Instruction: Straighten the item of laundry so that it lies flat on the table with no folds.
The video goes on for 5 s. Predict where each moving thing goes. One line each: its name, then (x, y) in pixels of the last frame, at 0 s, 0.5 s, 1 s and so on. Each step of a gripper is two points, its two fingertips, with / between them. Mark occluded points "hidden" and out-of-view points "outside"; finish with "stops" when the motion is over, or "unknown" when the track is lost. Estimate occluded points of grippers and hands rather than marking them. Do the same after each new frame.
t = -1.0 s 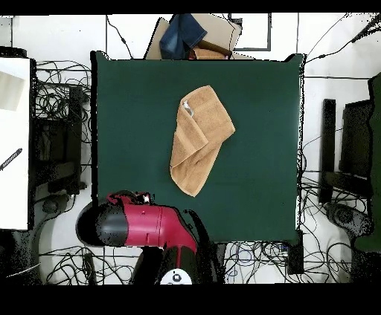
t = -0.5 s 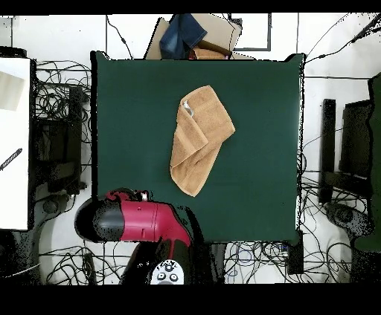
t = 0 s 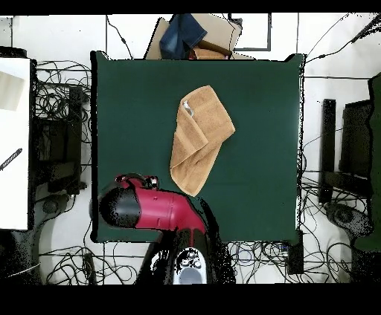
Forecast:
red and black robot arm's gripper: (141, 188)/(154, 189) (148, 170)/(161, 171) (148, 164)/(161, 164) (142, 164)/(155, 163) (142, 164)/(155, 162) (150, 163)/(163, 160) (165, 161)/(177, 156) (175, 164)/(185, 156) (177, 168)/(186, 160) (174, 171)/(183, 161) (172, 169)/(180, 160)

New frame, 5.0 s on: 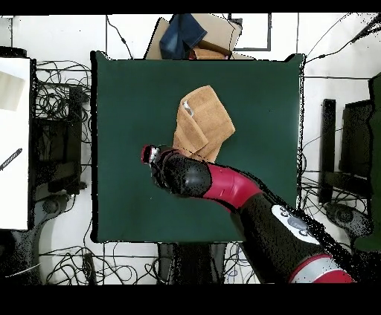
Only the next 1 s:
red and black robot arm's gripper: (171, 169)/(180, 160) (174, 162)/(182, 151) (179, 152)/(186, 142)

